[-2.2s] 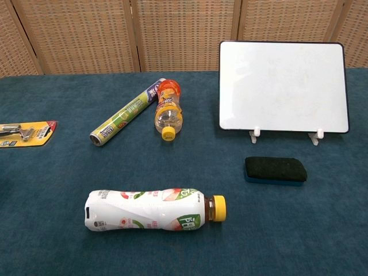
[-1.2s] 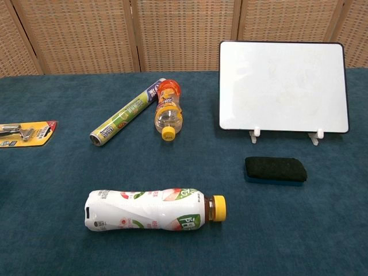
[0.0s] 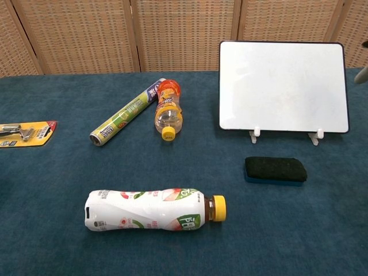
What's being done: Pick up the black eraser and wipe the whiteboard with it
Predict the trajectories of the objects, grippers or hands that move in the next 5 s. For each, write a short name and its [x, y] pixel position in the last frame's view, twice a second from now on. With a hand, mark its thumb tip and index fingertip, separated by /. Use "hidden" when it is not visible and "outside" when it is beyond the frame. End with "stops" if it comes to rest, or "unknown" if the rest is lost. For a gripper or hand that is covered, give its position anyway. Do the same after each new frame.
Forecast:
five-fingered robot hand: [367, 136]/[357, 81] [346, 155]/[315, 108] [319, 166]/[293, 125] [306, 172]/[282, 133] [294, 177]/[273, 139] [280, 179]/[262, 141] [275, 183]/[259, 147] [279, 184]/[264, 150] [283, 185]/[269, 154] [285, 185]/[273, 156] [288, 182]/[278, 155]

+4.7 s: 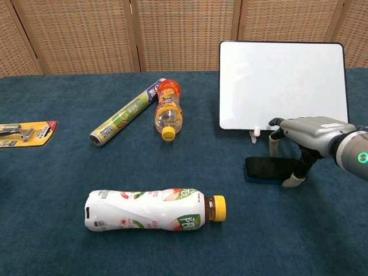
black eraser: [275, 171] [282, 166] [292, 144] [300, 111] [303, 85] [303, 75] [303, 72] [304, 71] [306, 74] stops
five-fingered robot hand: [285, 184]/[274, 156] [290, 180]/[281, 154] [298, 157]/[292, 130] [305, 124]/[304, 97] [306, 99]/[311, 74] [305, 88]/[313, 65] [303, 85]/[311, 62] [304, 84]/[313, 62] [306, 86]/[315, 64] [305, 88]/[314, 66] [310, 83]/[328, 29]

